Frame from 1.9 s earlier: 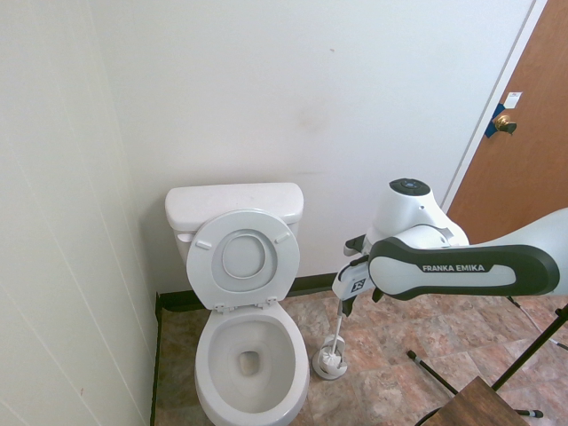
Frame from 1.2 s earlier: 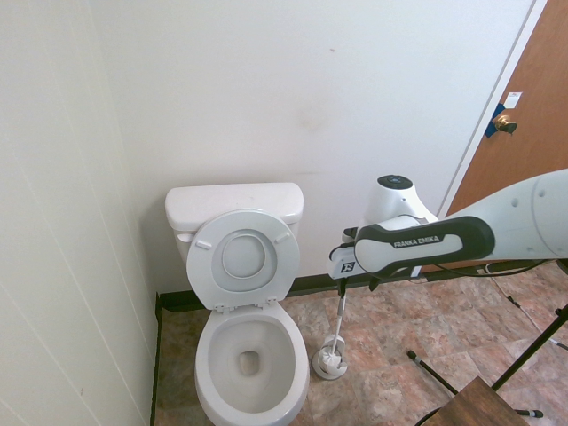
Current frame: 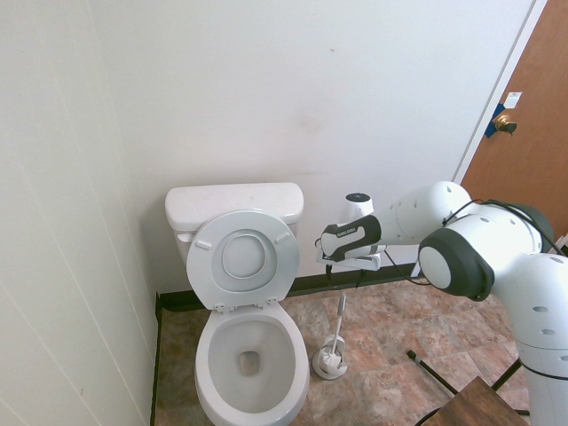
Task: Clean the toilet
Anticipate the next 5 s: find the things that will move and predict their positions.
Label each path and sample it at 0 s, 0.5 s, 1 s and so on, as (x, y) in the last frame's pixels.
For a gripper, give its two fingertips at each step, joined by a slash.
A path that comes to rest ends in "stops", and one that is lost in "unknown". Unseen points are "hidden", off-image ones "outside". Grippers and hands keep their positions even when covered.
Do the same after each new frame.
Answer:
white toilet brush: (335, 342) (335, 342) (335, 342) (335, 342) (335, 342) (335, 342) (335, 341) (339, 340) (347, 340) (363, 330) (373, 318)
robot gripper: (329, 280)/(357, 288) (329, 293)/(353, 298) (330, 300)/(353, 304) (330, 302)/(352, 306) (333, 304)/(349, 306) (336, 305)/(346, 306) (339, 307)/(344, 306) (344, 309)/(349, 308) (353, 312)/(360, 311) (367, 306)/(374, 304) (377, 293)/(384, 290)

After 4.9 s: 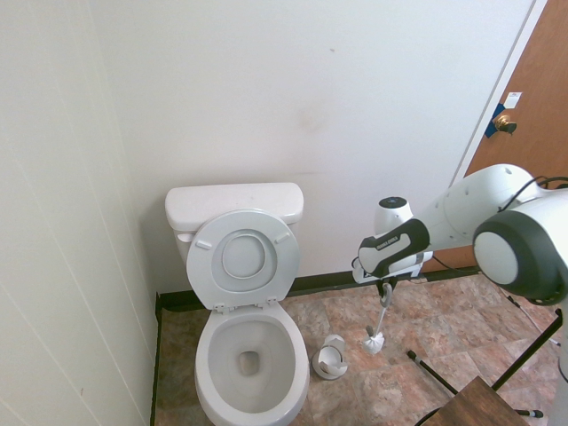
white toilet brush: (378, 323) (359, 305) (317, 306) (275, 314) (251, 318) (239, 322) (239, 333) (245, 349) (267, 351) (274, 329) (256, 328)
robot gripper: (382, 298)/(389, 296) (364, 278)/(371, 275) (320, 276)/(327, 272) (280, 282)/(287, 278) (254, 291)/(261, 287) (240, 300)/(247, 296) (238, 312)/(245, 309) (245, 334)/(252, 330) (272, 334)/(279, 330) (281, 305)/(288, 302) (260, 303)/(267, 300)

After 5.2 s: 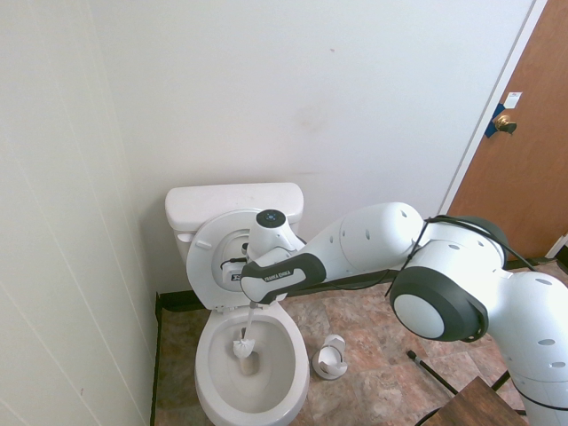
white toilet brush: (248, 328) (270, 306) (293, 285) (315, 280) (338, 286) (351, 296) (351, 310) (350, 313) (351, 318) (353, 320) (348, 327)
robot gripper: (250, 303)/(257, 300) (277, 279)/(283, 277) (303, 256)/(309, 255) (326, 250)/(333, 250) (348, 257)/(355, 256) (359, 267)/(366, 267) (359, 280)/(366, 280) (358, 286)/(365, 287) (359, 293)/(366, 294) (362, 295)/(369, 296) (357, 303)/(364, 303)

